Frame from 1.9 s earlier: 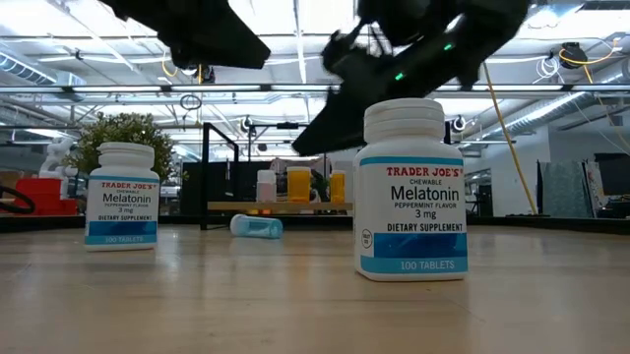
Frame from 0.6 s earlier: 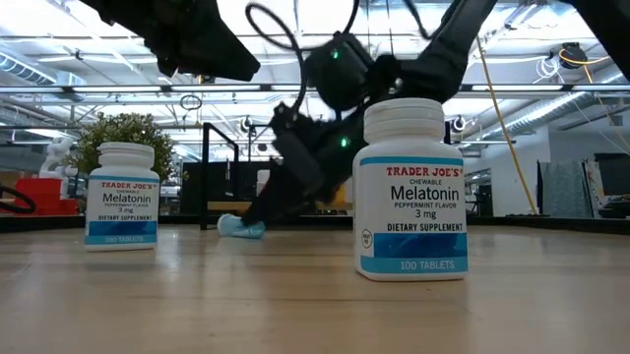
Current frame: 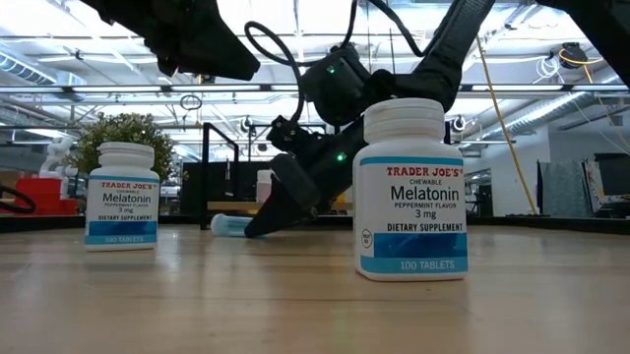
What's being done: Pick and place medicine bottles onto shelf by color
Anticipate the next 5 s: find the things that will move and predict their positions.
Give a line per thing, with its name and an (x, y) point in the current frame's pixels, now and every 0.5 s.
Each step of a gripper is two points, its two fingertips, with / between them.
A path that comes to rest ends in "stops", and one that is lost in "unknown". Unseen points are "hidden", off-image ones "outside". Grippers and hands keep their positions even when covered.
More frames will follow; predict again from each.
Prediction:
blue pill bottle with white cap: (237, 226) (251, 193) (325, 85) hidden hidden hidden hidden hidden (346, 20) (338, 69) (342, 73)
robot's left gripper: (253, 74)/(259, 67) (251, 66)/(257, 58) outside outside outside outside outside outside (352, 22)/(356, 16) (343, 79)/(347, 75) (353, 90)/(358, 86)
robot's right gripper: (250, 235)/(257, 235) (269, 198)/(273, 198) (339, 101)/(339, 105) outside outside outside outside outside (375, 36)/(371, 53) (363, 32)/(364, 50) (342, 43)/(346, 62)

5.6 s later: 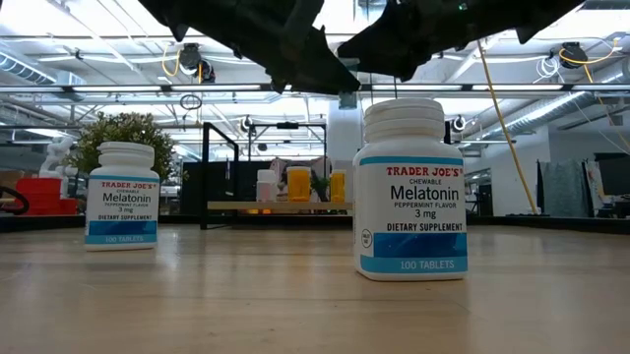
blue pill bottle with white cap: (348, 79) (348, 79) (348, 79) (361, 84) (366, 92) (354, 73) (349, 54) stops
robot's left gripper: (353, 90)/(358, 86) (352, 91)/(358, 87) (351, 91)/(360, 84) (330, 73)/(343, 53) (317, 76)/(329, 63) (338, 83)/(361, 69) (351, 84)/(367, 76) (359, 76)/(370, 69) stops
robot's right gripper: (339, 56)/(341, 68) (340, 61)/(341, 69) (340, 61)/(341, 69) (350, 57)/(352, 64) (363, 90)/(367, 94) (355, 54)/(354, 62) (353, 23)/(350, 34) (347, 35)/(345, 45) stops

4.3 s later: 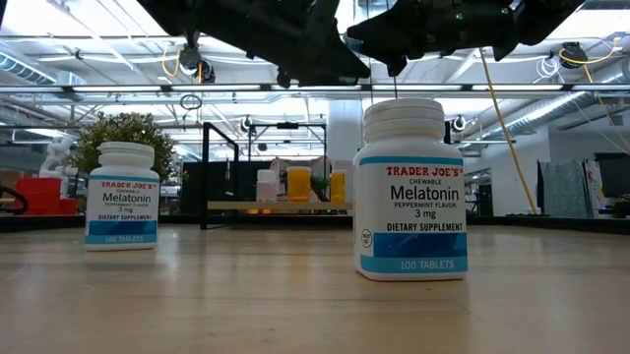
blue pill bottle with white cap: (345, 55) (345, 55) (344, 55) (345, 62) (352, 78) (357, 88) hidden hidden hidden hidden hidden
robot's left gripper: (358, 80)/(369, 73) (357, 80)/(369, 72) (359, 79)/(367, 73) (357, 86)/(364, 81) (351, 101)/(357, 98) (352, 99)/(358, 96) (355, 95)/(361, 92) (346, 117)/(351, 114) (343, 123)/(348, 121) stops
robot's right gripper: (347, 34)/(345, 44) (347, 34)/(345, 43) (347, 34)/(345, 43) (350, 44)/(347, 56) (357, 55)/(353, 73) (358, 64)/(355, 78) (364, 79)/(360, 92) (382, 157)/(377, 163) (366, 188)/(362, 192) (364, 186)/(361, 189) (370, 187)/(367, 190)

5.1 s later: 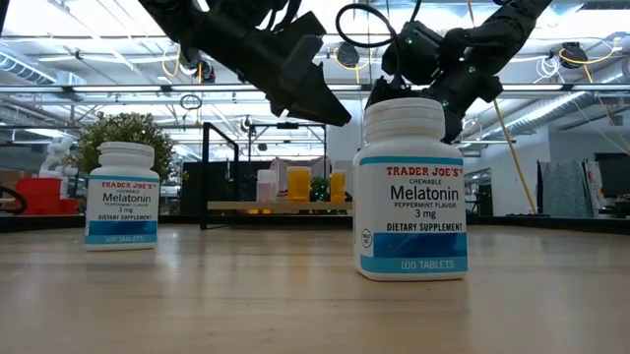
robot's left gripper: (344, 122)/(349, 119) (344, 122)/(349, 119) (344, 122)/(349, 119) (349, 117)/(354, 112) (384, 80)/(394, 64) (421, 16)/outside outside outside outside outside outside
robot's right gripper: (371, 188)/(368, 191) (378, 198)/(372, 197) (376, 198)/(374, 198) (396, 105)/(393, 109) outside/(413, 2) outside outside outside outside outside outside

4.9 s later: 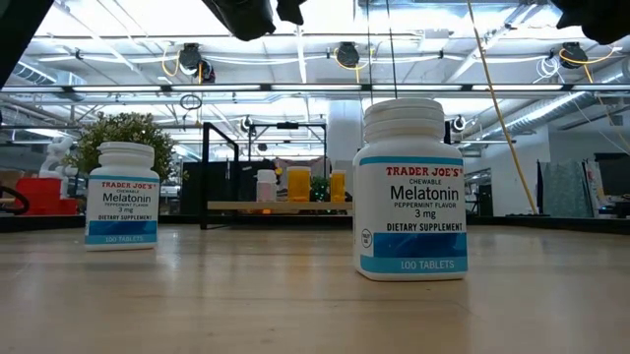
blue pill bottle with white cap: hidden hidden hidden (376, 24) (373, 43) (374, 33) (376, 24) hidden hidden hidden hidden
robot's left gripper: outside outside outside (366, 42)/(368, 36) (368, 55)/(369, 49) (368, 55)/(370, 49) (364, 57)/(371, 49) (381, 35)/(394, 21) outside outside outside
robot's right gripper: outside outside outside (404, 32)/(400, 53) (368, 71)/(365, 84) (367, 69)/(365, 75) (376, 47)/(374, 54) (385, 32)/(382, 39) (394, 7)/(389, 16) outside/(390, 8) outside

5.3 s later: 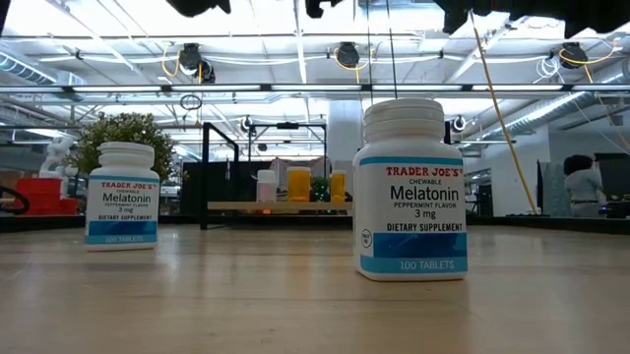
blue pill bottle with white cap: hidden hidden hidden hidden (394, 25) (389, 46) (387, 59) (387, 63) (387, 68) (388, 83) hidden
robot's left gripper: outside outside outside outside (398, 16)/(404, 8) (391, 50)/(396, 44) (388, 70)/(393, 66) (389, 70)/(393, 66) (388, 74)/(393, 69) (359, 84)/(374, 75) (355, 72)/(368, 63)
robot's right gripper: outside outside/(390, 1) outside/(385, 3) outside/(385, 4) (391, 23)/(385, 35) (409, 49)/(405, 59) (393, 32)/(390, 47) (380, 43)/(378, 53) (380, 48)/(379, 54) (382, 72)/(382, 77) (389, 118)/(393, 120)

